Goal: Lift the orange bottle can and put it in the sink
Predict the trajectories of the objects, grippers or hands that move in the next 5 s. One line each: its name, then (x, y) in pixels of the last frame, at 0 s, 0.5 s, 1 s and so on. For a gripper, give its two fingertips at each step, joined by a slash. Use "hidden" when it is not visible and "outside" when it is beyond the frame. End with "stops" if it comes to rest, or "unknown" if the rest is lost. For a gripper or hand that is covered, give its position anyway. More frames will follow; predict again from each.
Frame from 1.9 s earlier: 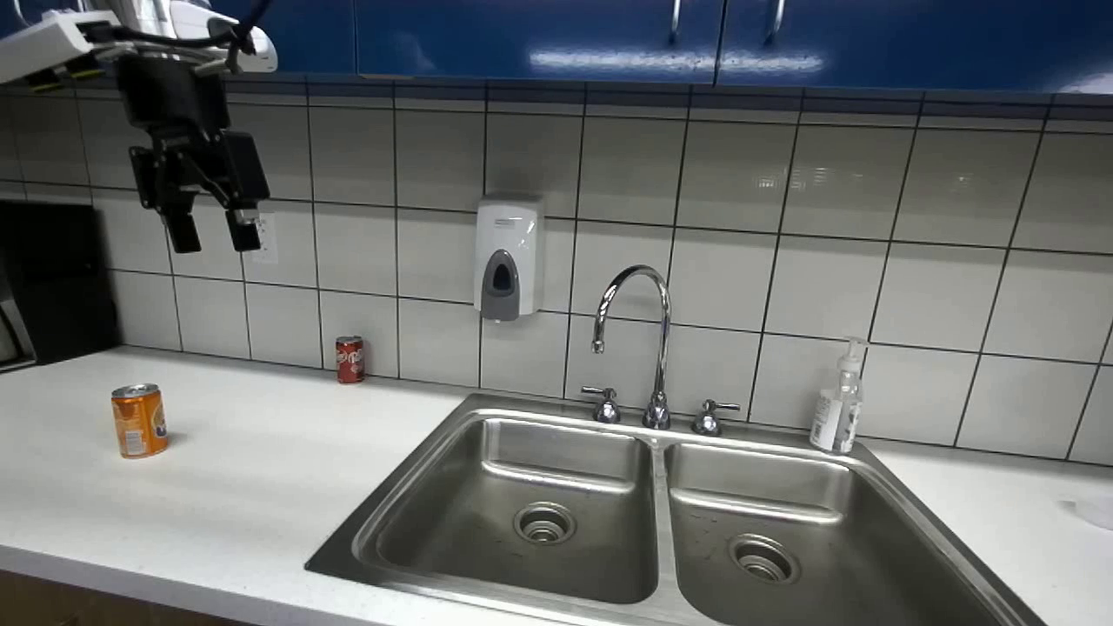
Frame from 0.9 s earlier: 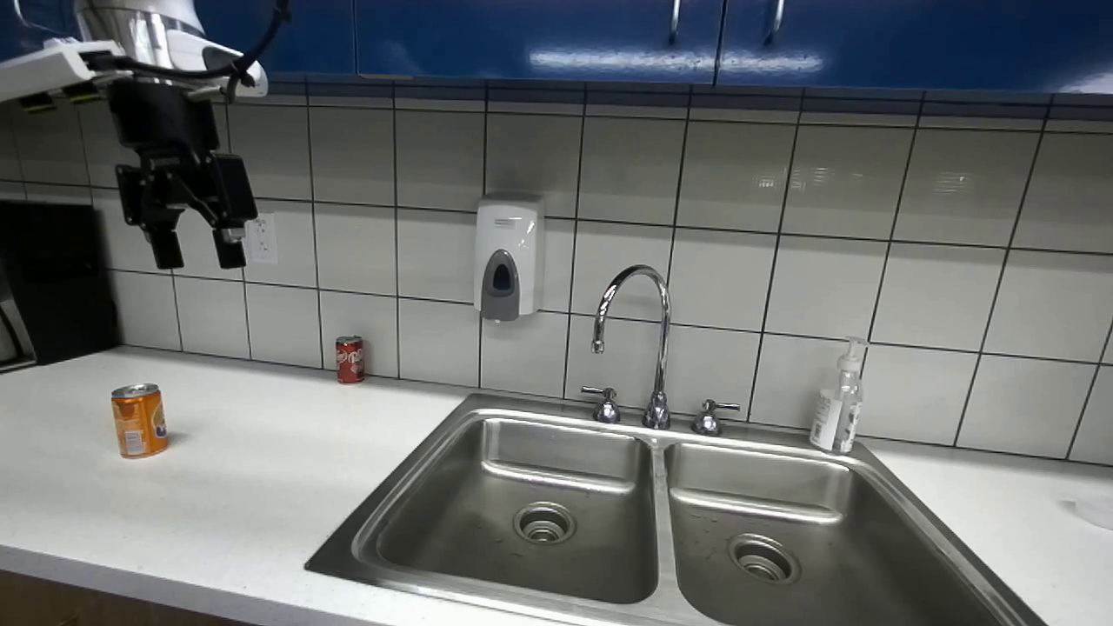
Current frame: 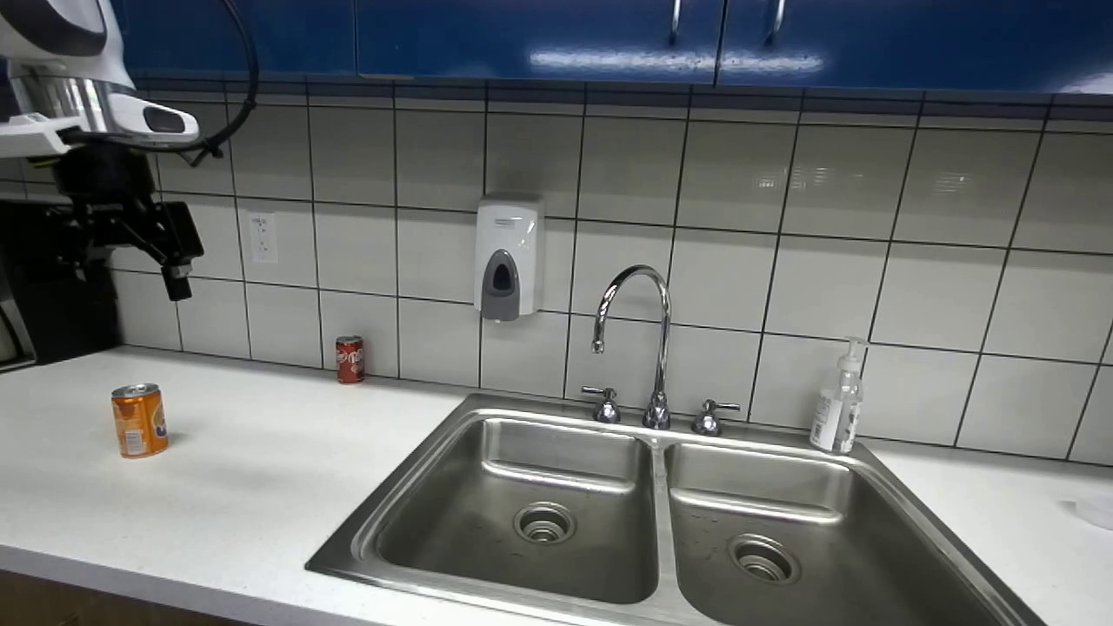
orange soda can: (139, 421) (139, 421) (139, 421) (139, 421) (139, 421) (139, 421) (142, 419) (144, 420) (147, 420) (145, 418) (134, 397)
gripper: (182, 298)/(109, 301) (162, 312)/(89, 314) (148, 331)/(79, 331) (148, 360)/(83, 359) (149, 381)/(86, 380) (155, 400)/(94, 399) (171, 418)/(111, 418) (169, 427)/(111, 427) (174, 426)/(130, 426) (172, 426)/(132, 426) (161, 403)/(119, 403)

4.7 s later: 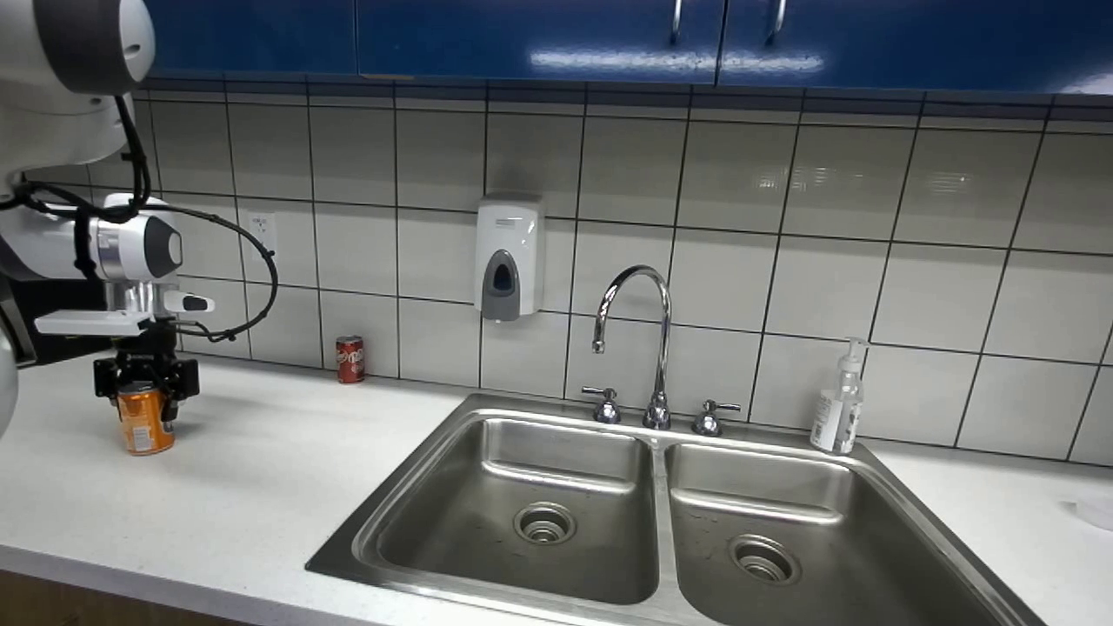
orange soda can: (144, 417) (135, 390) (156, 376) (203, 379) (267, 388) (346, 395) (424, 393) (492, 396) (517, 419) (524, 461) (531, 496)
gripper: (170, 423)/(130, 424) (159, 394)/(117, 394) (181, 381)/(141, 381) (226, 387)/(190, 386) (287, 396)/(255, 394) (366, 405)/(333, 400) (437, 406)/(403, 400) (521, 403)/(482, 398) (541, 428)/(500, 425) (548, 470)/(506, 467) (555, 505)/(514, 503)

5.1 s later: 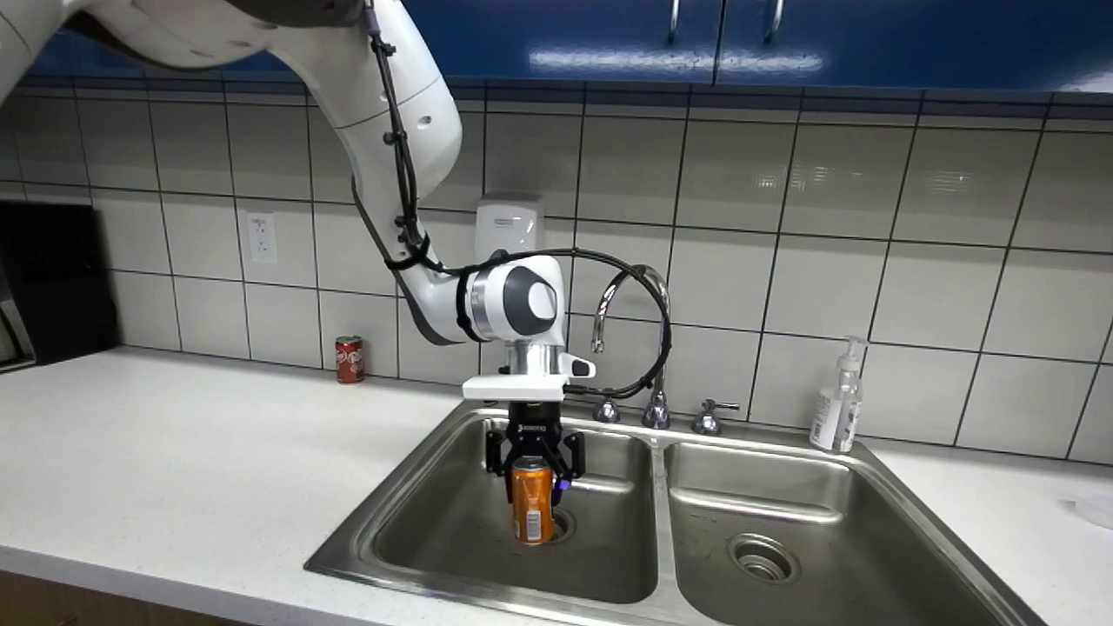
orange soda can: (532, 501) (540, 524) (546, 534) (545, 541) (543, 548) stops
gripper: (556, 509)/(514, 507) (563, 532)/(523, 530) (568, 540)/(529, 538) (564, 545)/(526, 541) (566, 558)/(528, 551) (565, 564)/(526, 556) (567, 564)/(525, 555) (575, 563)/(522, 551) (579, 529)/(527, 519) (570, 489)/(518, 481) (550, 447)/(495, 443)

